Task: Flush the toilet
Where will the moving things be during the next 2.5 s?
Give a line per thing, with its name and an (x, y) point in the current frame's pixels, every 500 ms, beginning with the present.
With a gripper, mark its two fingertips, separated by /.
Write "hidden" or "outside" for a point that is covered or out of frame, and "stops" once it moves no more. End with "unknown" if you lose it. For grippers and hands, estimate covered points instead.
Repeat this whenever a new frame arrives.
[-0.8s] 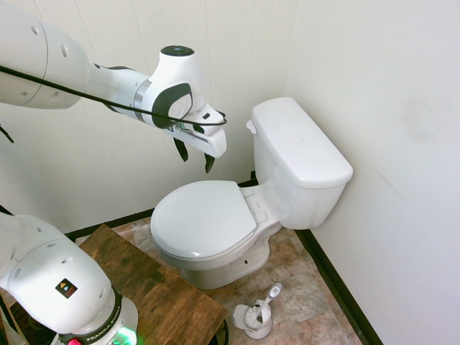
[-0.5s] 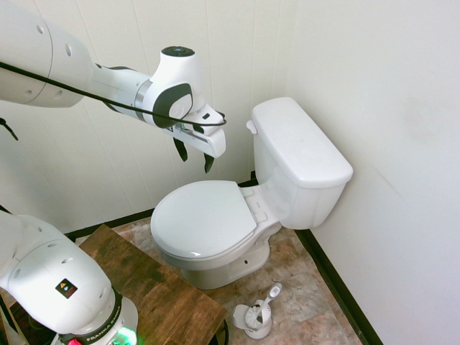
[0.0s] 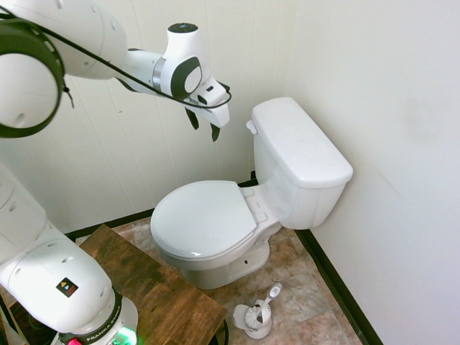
robot gripper: (196, 129)/(214, 141) (217, 120)/(232, 131) (235, 115)/(244, 125) (245, 117)/(249, 121) (248, 118)/(251, 120) (249, 119)/(251, 120)

